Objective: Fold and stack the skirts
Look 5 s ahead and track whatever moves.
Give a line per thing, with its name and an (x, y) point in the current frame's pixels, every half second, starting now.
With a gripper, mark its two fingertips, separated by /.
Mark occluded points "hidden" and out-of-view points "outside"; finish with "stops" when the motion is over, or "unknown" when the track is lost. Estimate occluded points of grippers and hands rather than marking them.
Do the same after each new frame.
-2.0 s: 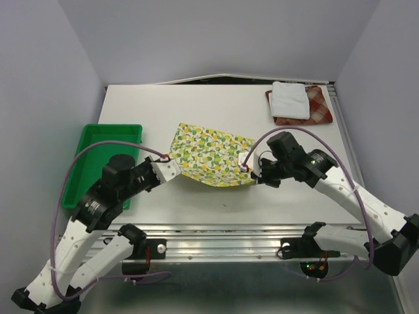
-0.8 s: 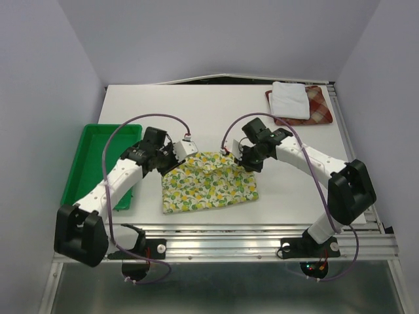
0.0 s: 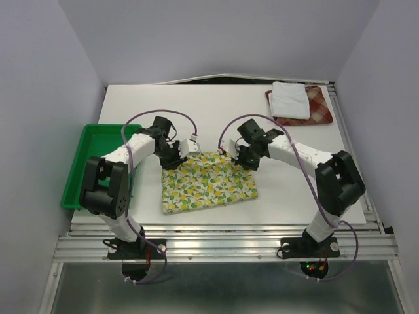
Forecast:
lemon-print skirt: (208, 183) (208, 182) (208, 182) (208, 182) (208, 182) (208, 181) (204, 177) (203, 174) (203, 173) stops
robot's left gripper: (176, 164)/(177, 169) (177, 165)/(177, 165) (176, 165)/(176, 169) (170, 163)/(170, 163) (168, 153)/(171, 166) (169, 163)/(169, 164) (163, 155)/(163, 155) (165, 151)/(165, 151) (161, 138)/(166, 146) (166, 140)/(171, 147) (162, 148)/(168, 154)
robot's right gripper: (246, 168)/(246, 168) (244, 165)/(244, 165) (244, 165)/(244, 165) (245, 164)/(245, 164) (246, 163)/(246, 163) (246, 163)/(246, 163) (246, 157)/(246, 157) (244, 155)/(245, 151) (241, 140)/(246, 130) (233, 152)/(236, 143) (238, 154)/(238, 154)

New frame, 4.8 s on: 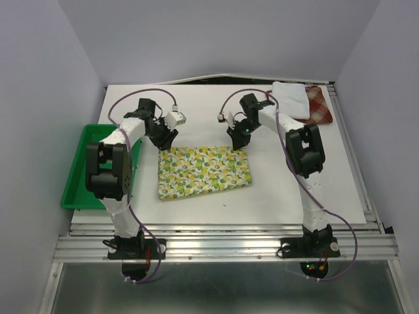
lemon-print skirt: (203, 171) (209, 173) (207, 181) (205, 182) (206, 174) (208, 164) (208, 162) (208, 162) (210, 161) (212, 159) (215, 158)
robot's left gripper: (166, 142)/(170, 148) (158, 142)/(165, 147) (165, 154)/(172, 157) (177, 151)/(182, 153) (184, 149)/(184, 149) (209, 128)/(209, 128) (201, 112)/(208, 116) (192, 141)/(195, 142) (196, 159)/(196, 159) (201, 154)/(201, 154) (194, 141)/(198, 142)
robot's right gripper: (234, 150)/(235, 150) (247, 161)/(247, 161) (250, 179)/(250, 179) (248, 181)/(248, 181) (248, 182)/(248, 182) (241, 179)/(241, 179) (233, 173)/(241, 178) (222, 144)/(228, 144) (223, 160)/(227, 161) (233, 161)/(237, 163) (236, 161)/(240, 162)

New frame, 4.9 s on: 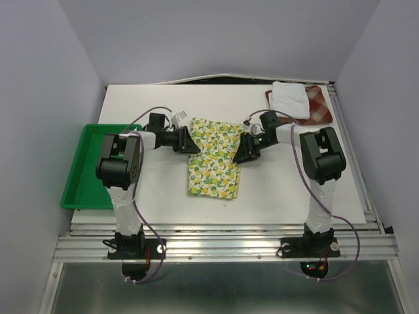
lemon-print skirt: (214, 158) (216, 157) (217, 157) (217, 156) (217, 166) (221, 181) (223, 184) stops
robot's left gripper: (197, 151)/(200, 150) (208, 160)/(211, 170) (211, 190)/(210, 200) (215, 187)/(215, 187) (220, 197)/(220, 197) (219, 209)/(218, 210) (225, 178)/(225, 178) (222, 167)/(222, 167) (219, 148)/(220, 165) (211, 154)/(219, 171) (219, 180)/(225, 195)
robot's right gripper: (235, 161)/(239, 163) (234, 150)/(239, 151) (224, 160)/(229, 160) (224, 160)/(228, 160) (224, 163)/(228, 162) (215, 140)/(219, 138) (218, 162)/(218, 162) (218, 167)/(218, 167) (219, 168)/(219, 168) (219, 164)/(219, 164) (221, 155)/(222, 155)

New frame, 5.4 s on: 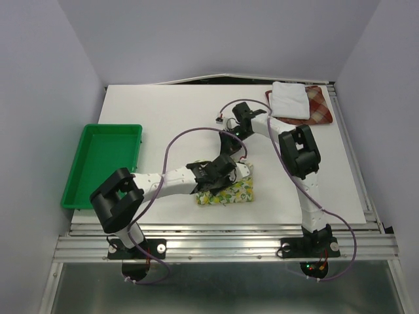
lemon-print skirt: (224, 183) (218, 181) (211, 179) (212, 178) (212, 175) (215, 168) (216, 165) (215, 166) (215, 166) (216, 164) (218, 162)
robot's left gripper: (217, 181)/(220, 186) (208, 166)/(208, 166) (196, 164)/(196, 164) (196, 164)/(196, 164) (198, 164)/(198, 164) (197, 163)/(197, 163) (192, 162)/(195, 162) (179, 153)/(193, 156) (204, 134)/(211, 148) (213, 142)/(216, 156) (220, 150)/(220, 151)
robot's right gripper: (220, 160)/(221, 160) (221, 160)/(221, 160) (222, 161)/(222, 161) (240, 135)/(249, 135) (237, 180)/(246, 185) (237, 161)/(237, 161) (237, 147)/(249, 148) (239, 163)/(251, 167) (234, 154)/(244, 156) (232, 149)/(239, 150) (235, 146)/(243, 147)

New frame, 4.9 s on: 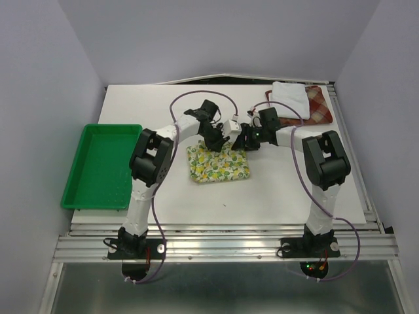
lemon-print skirt: (218, 162) (213, 168) (210, 171) (211, 170) (211, 165) (211, 161) stops
robot's left gripper: (220, 150)/(220, 151) (213, 157)/(213, 158) (211, 154)/(212, 156) (213, 153)/(213, 155) (212, 148)/(212, 149) (211, 145)/(211, 146) (210, 145)/(211, 146) (199, 135)/(203, 143) (219, 144)/(222, 155) (228, 175)/(229, 185) (229, 176)/(229, 176)
robot's right gripper: (232, 148)/(240, 149) (242, 140)/(255, 143) (234, 144)/(242, 147) (224, 152)/(229, 151) (224, 153)/(228, 154) (223, 149)/(228, 153) (225, 149)/(233, 153) (233, 151)/(246, 155) (239, 148)/(252, 157) (239, 154)/(251, 165) (237, 156)/(249, 168)

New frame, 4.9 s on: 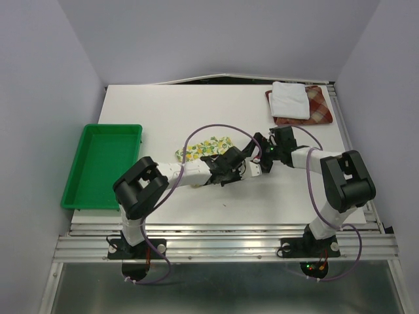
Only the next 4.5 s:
lemon-print skirt: (209, 160) (208, 160) (208, 160) (208, 159) (207, 159) (207, 158) (211, 150) (231, 119) (255, 97) (269, 91)
robot's left gripper: (229, 176)/(229, 176) (228, 170)/(230, 176) (229, 176)/(229, 176) (225, 170)/(225, 170) (225, 168)/(225, 168) (226, 169)/(226, 169) (207, 140)/(212, 151) (185, 137)/(195, 149) (188, 140)/(196, 151) (188, 144)/(196, 154)
robot's right gripper: (238, 156)/(250, 167) (235, 157)/(246, 168) (235, 157)/(246, 169) (234, 156)/(243, 167) (218, 153)/(226, 164) (219, 156)/(222, 159) (225, 147)/(225, 147) (248, 119)/(248, 119) (271, 94)/(271, 93) (282, 84)/(282, 84)

